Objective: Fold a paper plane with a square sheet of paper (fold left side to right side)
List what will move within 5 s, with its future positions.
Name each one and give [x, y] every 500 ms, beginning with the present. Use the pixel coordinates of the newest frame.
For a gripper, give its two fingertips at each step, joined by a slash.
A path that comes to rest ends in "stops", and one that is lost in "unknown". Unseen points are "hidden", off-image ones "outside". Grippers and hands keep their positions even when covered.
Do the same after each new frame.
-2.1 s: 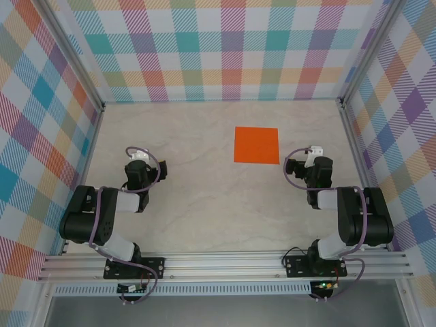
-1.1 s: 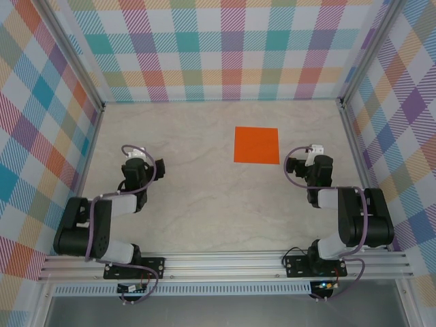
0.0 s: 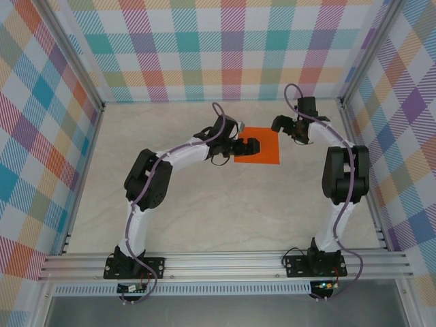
orange paper sheet: [257, 145] [257, 145] [256, 145] [254, 144] [250, 147] [253, 145] [252, 135] [237, 131] [229, 135] [226, 147] [221, 170]
robot's left gripper: [239, 151]/[257, 149] [241, 157]/[259, 153] [241, 157]/[259, 153] [241, 157]/[259, 153] [236, 158]/[254, 155] [196, 147]/[213, 138] [198, 137]/[210, 132] [206, 128]/[212, 125] [217, 128]/[218, 128] [212, 148]/[212, 148] [203, 172]/[203, 172]
robot's right gripper: [275, 127]/[295, 135] [263, 131]/[282, 137] [260, 135]/[279, 140] [253, 141]/[270, 144] [254, 145]/[263, 147] [256, 144]/[262, 146] [252, 128]/[256, 130] [241, 131]/[242, 131] [235, 132]/[237, 131] [238, 140]/[253, 141] [240, 163]/[252, 167]

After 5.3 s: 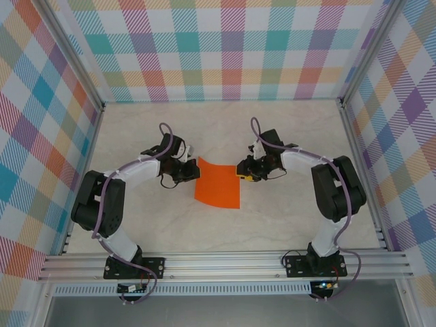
orange paper sheet: [218, 185] [219, 185] [224, 184] [225, 184] [225, 185] [226, 185] stops
robot's left gripper: [200, 177]/[200, 177] [201, 177]/[202, 177] [217, 175]/[224, 172] [220, 178]/[227, 175] [221, 178]/[225, 176] [221, 178]/[225, 176] [209, 175]/[219, 172] [213, 186]/[223, 182] [217, 187]/[225, 183] stops
robot's right gripper: [236, 175]/[241, 177] [234, 182]/[238, 184] [235, 182]/[239, 184] [235, 176]/[241, 179] [225, 170]/[230, 174] [226, 175]/[226, 175] [233, 177]/[233, 177] [236, 178]/[236, 179] [234, 174]/[240, 177] [243, 173]/[251, 176] [244, 176]/[252, 179]

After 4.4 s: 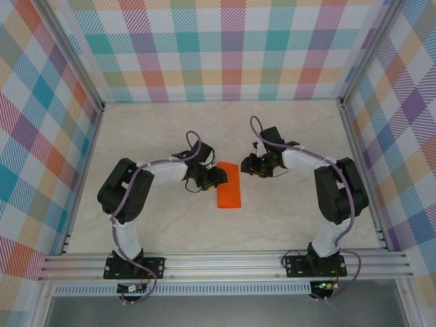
robot's left gripper: [217, 186]/[226, 183] [218, 186]/[227, 183] [218, 186]/[228, 183] [218, 187]/[228, 184] [218, 187]/[228, 184] [218, 187]/[228, 184] [217, 187]/[228, 184] [217, 187]/[228, 184] [218, 187]/[229, 183] [220, 181]/[233, 178] [231, 177]/[236, 176]
robot's right gripper: [242, 171]/[249, 173] [244, 176]/[252, 178] [244, 177]/[251, 179] [243, 178]/[250, 180] [243, 179]/[249, 181] [242, 178]/[247, 180] [241, 178]/[243, 180] [238, 183]/[239, 183] stops

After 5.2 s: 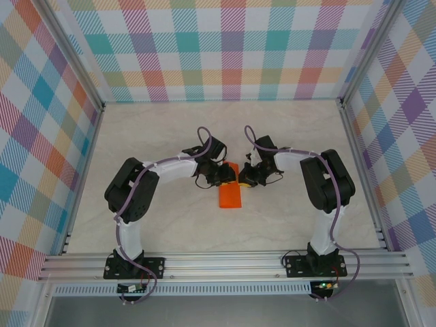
robot's left gripper: [230, 182]/[234, 181] [224, 188]/[228, 187] [216, 189]/[222, 188] [220, 181]/[222, 180] [228, 182]/[229, 181] [226, 180]/[229, 179] [224, 177]/[227, 177] [224, 177]/[226, 177] [225, 178]/[227, 177] [224, 176]/[227, 175] [226, 172]/[228, 172]

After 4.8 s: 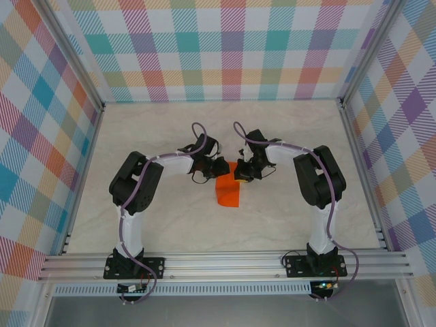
robot's left gripper: [226, 173]/[228, 172] [225, 172]/[227, 171] [218, 162]/[220, 161] [210, 157]/[212, 156] [223, 168]/[226, 167] [224, 177]/[226, 177] [224, 177]/[226, 177] [224, 178]/[227, 177] [224, 182]/[226, 182] [225, 194]/[227, 194] [223, 202]/[224, 203]
robot's right gripper: [236, 180]/[237, 181] [237, 181]/[238, 181] [237, 181]/[238, 181] [236, 180]/[238, 181] [236, 180]/[238, 181] [236, 179]/[238, 180] [232, 157]/[233, 157] [227, 168]/[228, 168] stops

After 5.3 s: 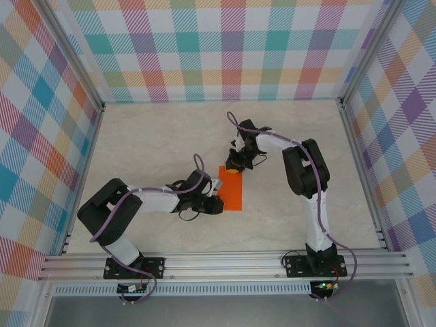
robot's left gripper: [221, 209]/[223, 209] [210, 206]/[215, 207] [215, 176]/[218, 175] [219, 170]/[222, 169] [221, 172]/[224, 171] [222, 173]/[225, 172] [223, 173]/[225, 172] [223, 172]/[225, 171] [213, 163]/[223, 164] [212, 198]/[227, 207] [227, 196]/[243, 208]
robot's right gripper: [228, 171]/[229, 171] [225, 160]/[231, 161] [239, 171]/[258, 174] [239, 181]/[253, 187] [234, 178]/[245, 184] [233, 175]/[243, 181] [233, 177]/[243, 183] [232, 180]/[241, 185] [231, 176]/[238, 181] [228, 163]/[235, 168] [229, 166]/[235, 171]

